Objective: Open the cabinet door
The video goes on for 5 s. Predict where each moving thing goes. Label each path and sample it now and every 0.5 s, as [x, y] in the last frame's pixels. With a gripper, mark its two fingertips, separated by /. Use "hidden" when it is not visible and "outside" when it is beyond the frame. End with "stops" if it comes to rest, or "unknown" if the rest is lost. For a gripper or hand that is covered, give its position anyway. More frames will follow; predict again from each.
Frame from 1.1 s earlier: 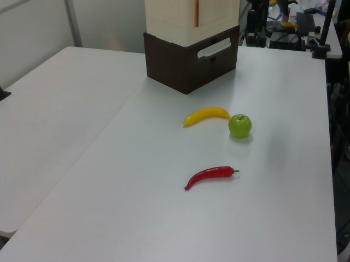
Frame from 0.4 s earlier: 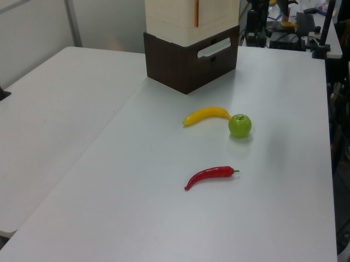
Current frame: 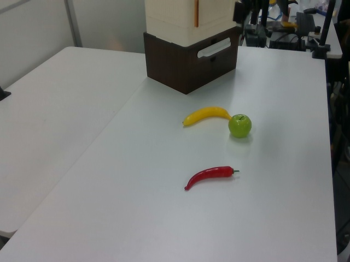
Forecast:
cream cabinet door with orange handle: [215, 10] [215, 10] [215, 10] [215, 10] [215, 10] [215, 10] [215, 10] [215, 10] [218, 11] [222, 11] [224, 12]
gripper: [253, 26]/[240, 35] [236, 10]/[219, 16] [219, 11]/[203, 16] [210, 12]/[195, 18] [204, 13]/[193, 18] [201, 15]/[192, 19] [198, 16]/[195, 18] [199, 17]/[196, 18] [205, 18]/[202, 20] [217, 11]/[204, 17] outside

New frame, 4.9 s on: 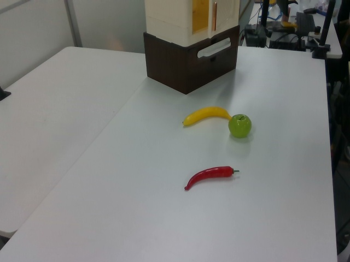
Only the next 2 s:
cream cabinet door with orange handle: [224, 12] [225, 12] [227, 13] [241, 13] [260, 11]
gripper: outside outside outside/[197, 1] [234, 1]/[218, 8] [251, 5]/[237, 13]

